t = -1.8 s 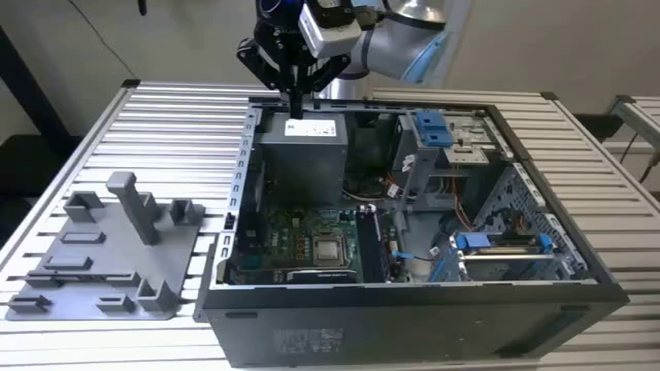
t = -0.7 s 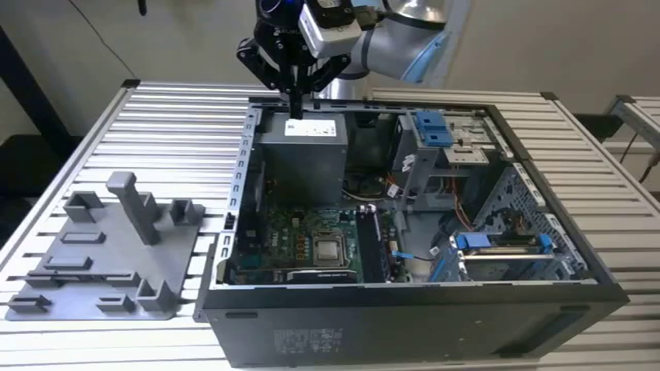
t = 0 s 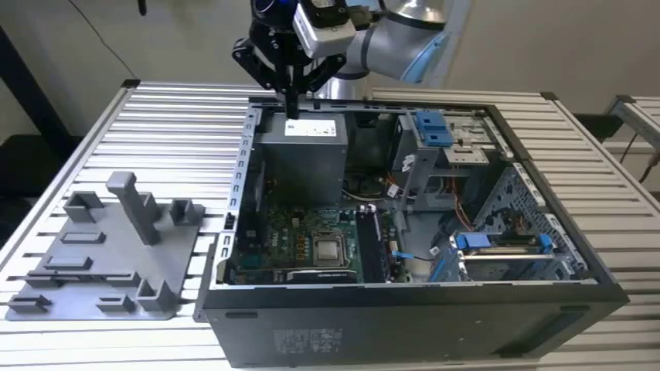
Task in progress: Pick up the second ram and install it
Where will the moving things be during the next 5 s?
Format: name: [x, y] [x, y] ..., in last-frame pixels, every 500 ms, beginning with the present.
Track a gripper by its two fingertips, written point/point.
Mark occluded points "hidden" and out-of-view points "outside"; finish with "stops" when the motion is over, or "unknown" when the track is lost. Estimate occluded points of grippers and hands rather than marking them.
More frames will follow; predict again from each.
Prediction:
gripper: [292, 115]/[292, 115] [291, 115]/[291, 115] [291, 115]/[291, 115] [291, 115]/[290, 115] [286, 115]/[286, 115] [279, 115]/[279, 115] [273, 115]/[272, 114] [266, 114]/[266, 114] [259, 114]/[259, 114] [253, 114]/[253, 114] [246, 114]/[245, 114]

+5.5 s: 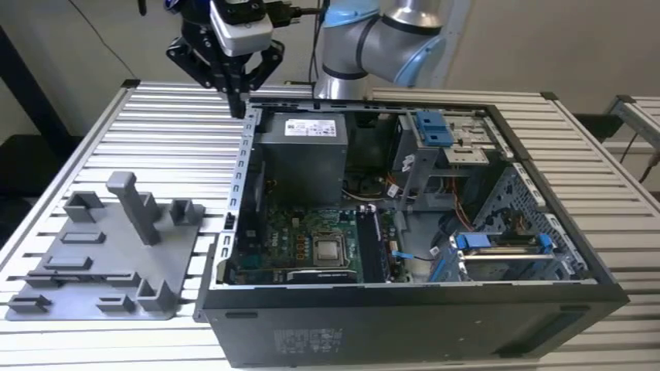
gripper: [238, 114]/[238, 114] [232, 114]/[231, 114] [225, 114]/[225, 114] [219, 114]/[218, 114] [213, 114]/[212, 114] [207, 114]/[207, 114] [200, 114]/[199, 114] [193, 114]/[192, 114] [185, 114]/[185, 114] [177, 114]/[176, 114] [170, 114]/[169, 114]

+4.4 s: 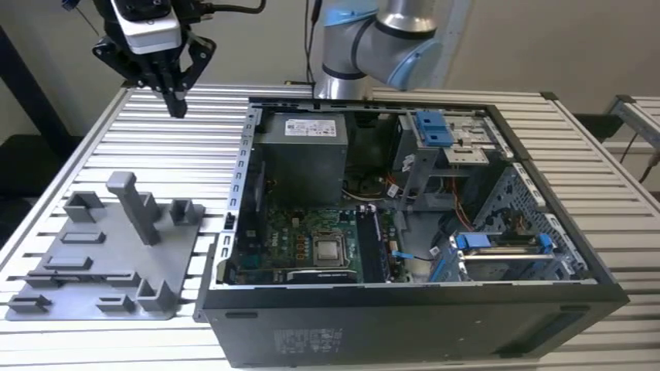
gripper: [179, 114]/[178, 114] [171, 114]/[171, 114] [164, 114]/[163, 114] [157, 114]/[156, 114] [150, 114]/[150, 114] [148, 114]/[147, 114] [143, 114]/[143, 114] [140, 114]/[139, 114] [137, 114]/[137, 114] [134, 114]/[133, 114] [128, 114]/[128, 114]

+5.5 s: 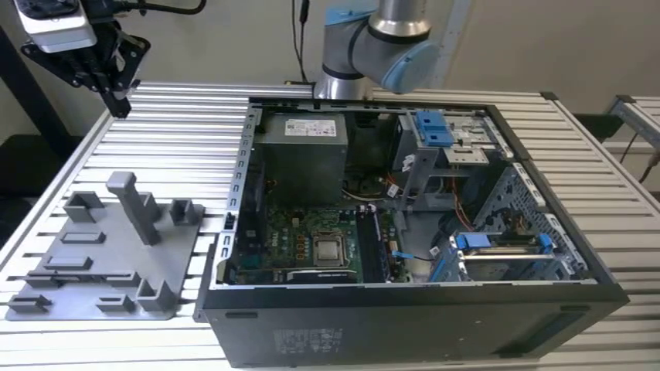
gripper: [121, 114]/[121, 114] [113, 115]/[112, 115] [102, 116]/[101, 116] [91, 118]/[91, 118] [78, 119]/[77, 119] [73, 120]/[73, 120] [73, 122]/[73, 122] [72, 126]/[71, 126] [67, 131]/[67, 131] stops

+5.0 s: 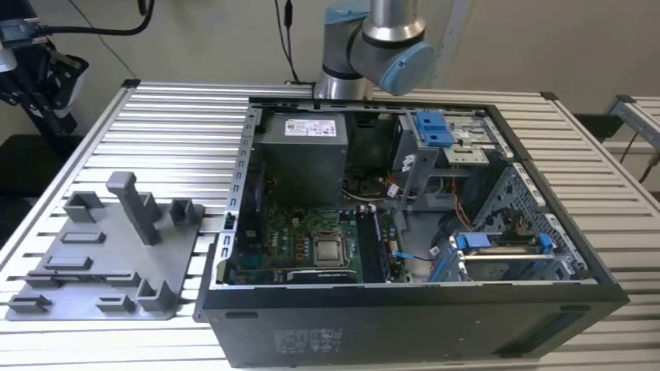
gripper: [67, 132]/[66, 132] [65, 134]/[64, 134] [62, 138]/[61, 138] [59, 142]/[59, 142] [57, 145]/[56, 145] [54, 149]/[54, 149] [52, 152]/[51, 152] [49, 156]/[48, 156] [46, 160]/[45, 160] [43, 164]/[42, 164] [40, 168]/[40, 168]

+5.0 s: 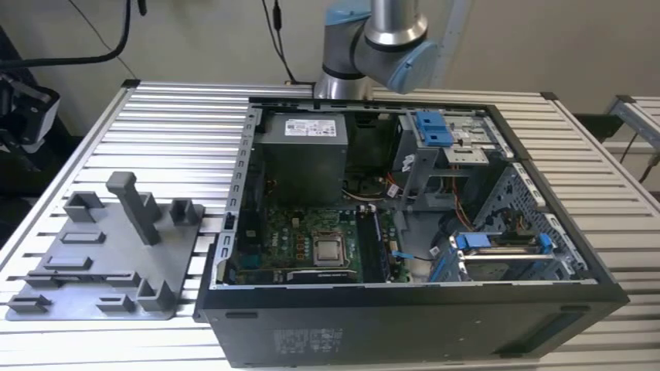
gripper: [40, 168]/[40, 168] [37, 172]/[37, 172] [34, 176]/[33, 176] [27, 185]/[26, 185] [22, 192]/[22, 192] [24, 190]/[23, 190] stops

